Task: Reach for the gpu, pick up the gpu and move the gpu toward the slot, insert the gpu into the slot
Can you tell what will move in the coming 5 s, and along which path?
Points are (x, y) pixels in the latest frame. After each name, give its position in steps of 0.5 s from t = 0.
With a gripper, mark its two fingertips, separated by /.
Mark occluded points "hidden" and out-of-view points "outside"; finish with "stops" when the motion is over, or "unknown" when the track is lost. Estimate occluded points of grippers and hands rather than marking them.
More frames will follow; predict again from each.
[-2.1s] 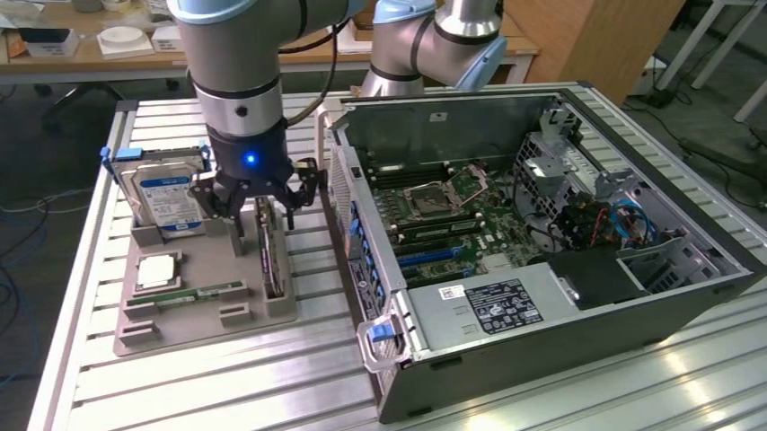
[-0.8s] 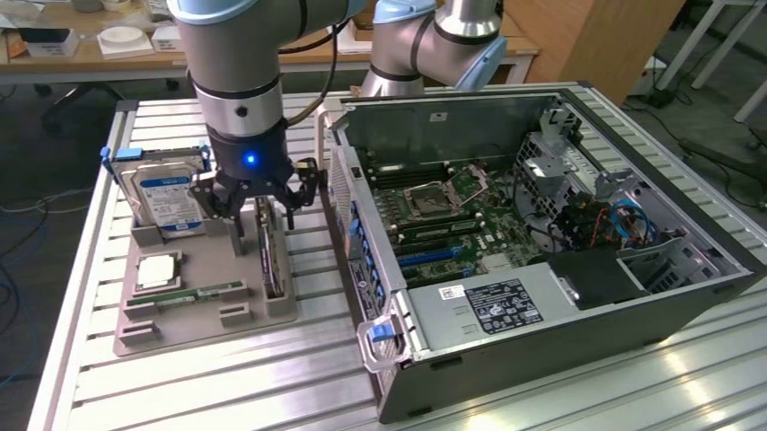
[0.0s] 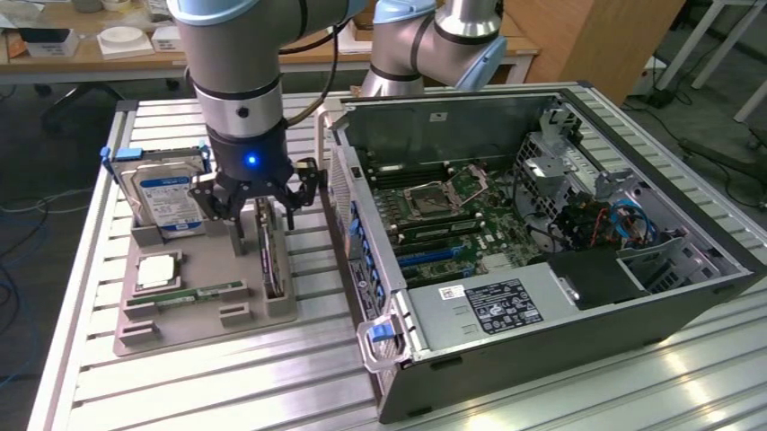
black two-finger gripper: (242, 237)/(291, 229) (242, 239)/(292, 230) (242, 240)/(292, 232) (242, 241)/(292, 232) (242, 241)/(292, 233) (242, 242)/(292, 234) (242, 243)/(292, 235) (242, 244)/(292, 236) (243, 247)/(293, 239) (243, 252)/(294, 243) (243, 253)/(294, 245)

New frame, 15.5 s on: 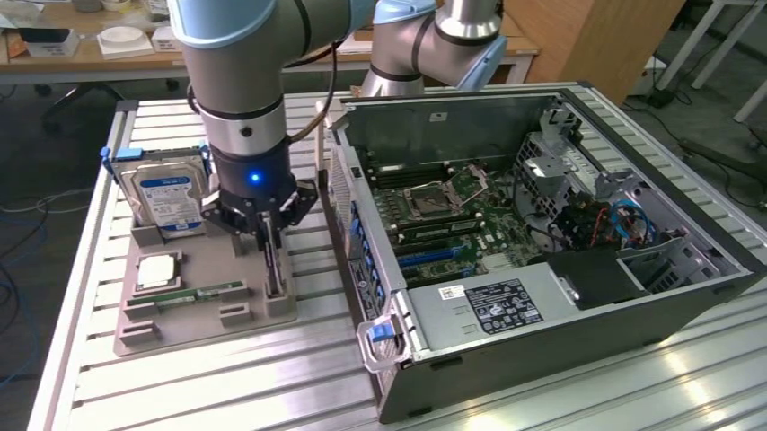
graphics card: (271, 247) (269, 239) (268, 233) (267, 227) (267, 227) (267, 227) (267, 226) (267, 226) stops
black two-finger gripper: (261, 250)/(279, 247) (260, 243)/(278, 239) (259, 237)/(278, 233) (258, 231)/(277, 227) stops

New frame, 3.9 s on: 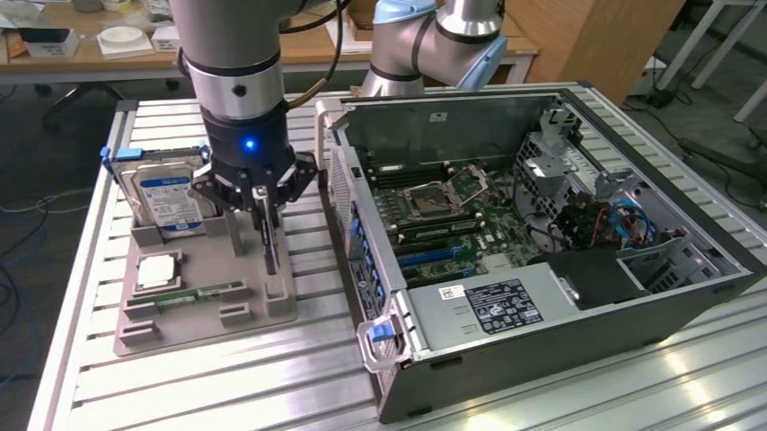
black two-finger gripper: (258, 229)/(277, 225) (257, 227)/(276, 223) (257, 225)/(276, 222) (256, 224)/(276, 221) (255, 222)/(276, 218) (255, 221)/(276, 217) (255, 219)/(275, 216) (255, 218)/(275, 214) stops

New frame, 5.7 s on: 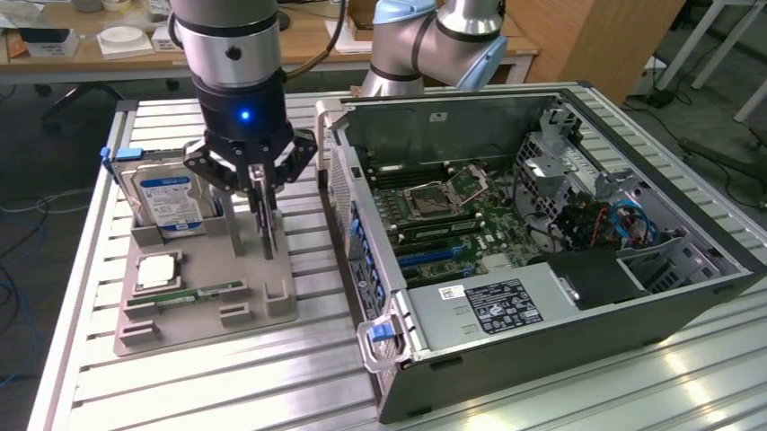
graphics card: (264, 208) (263, 207) (263, 205) (263, 204) (262, 202) (262, 201) (261, 199) (261, 197) stops

